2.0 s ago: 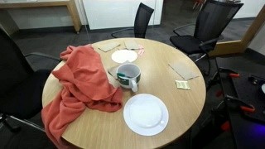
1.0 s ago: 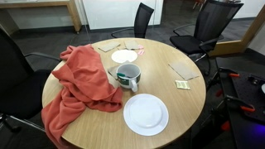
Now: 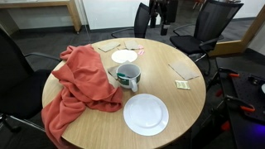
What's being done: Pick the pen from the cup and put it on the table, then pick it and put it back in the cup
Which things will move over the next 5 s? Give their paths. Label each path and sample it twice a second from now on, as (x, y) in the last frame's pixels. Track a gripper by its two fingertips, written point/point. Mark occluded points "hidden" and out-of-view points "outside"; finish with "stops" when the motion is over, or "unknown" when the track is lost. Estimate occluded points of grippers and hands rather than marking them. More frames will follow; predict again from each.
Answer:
green-capped pen: (126, 76) (126, 76) (126, 76) (126, 76) (126, 76) (126, 76) (126, 76) (126, 76) (125, 76) (123, 73) (123, 63)
gripper: (152, 28)/(162, 35) (151, 28)/(162, 34) (146, 35)/(157, 43) (135, 47)/(146, 56) (129, 56)/(138, 65) (125, 63)/(131, 69) (122, 67)/(127, 72) (121, 70)/(126, 76) (123, 75)/(126, 79) (123, 75)/(124, 76) (120, 65)/(121, 66)

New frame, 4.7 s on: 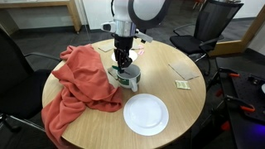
green-capped pen: (121, 70) (125, 57) (139, 41) (153, 30) (159, 32) (155, 40) (155, 47) (161, 51) (160, 54) stops
gripper: (120, 71)/(122, 73) (122, 58)/(124, 59) (137, 41)/(138, 43) (152, 29)/(153, 31) (158, 32)/(159, 33) (153, 40)/(154, 41) (153, 47)/(154, 48) (159, 52)/(160, 53) (159, 50)/(161, 54) (156, 39)/(160, 46) (159, 40)/(161, 46)

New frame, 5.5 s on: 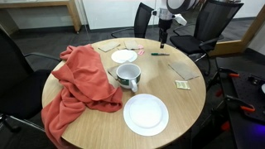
green-capped pen: (160, 54) (160, 54) (160, 54) (160, 54) (160, 54) (160, 53) (156, 51) (146, 48) (138, 49) (129, 49) (121, 53)
gripper: (160, 42)/(162, 48) (159, 42)/(161, 48) (158, 46)/(160, 52) (158, 49)/(159, 55) (157, 52)/(158, 56) (157, 53)/(157, 54) (154, 51)/(154, 52) (143, 48)/(143, 49) (134, 49)/(134, 50) (125, 50)/(126, 51) (115, 51)/(116, 53)

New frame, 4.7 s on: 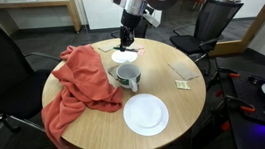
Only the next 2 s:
green-capped pen: (126, 50) (119, 54) (118, 58) (121, 64) (124, 75)
gripper: (122, 50)/(122, 51) (113, 53)/(114, 55) (114, 57)/(115, 59) (118, 60)/(119, 62) (119, 59)/(126, 66)

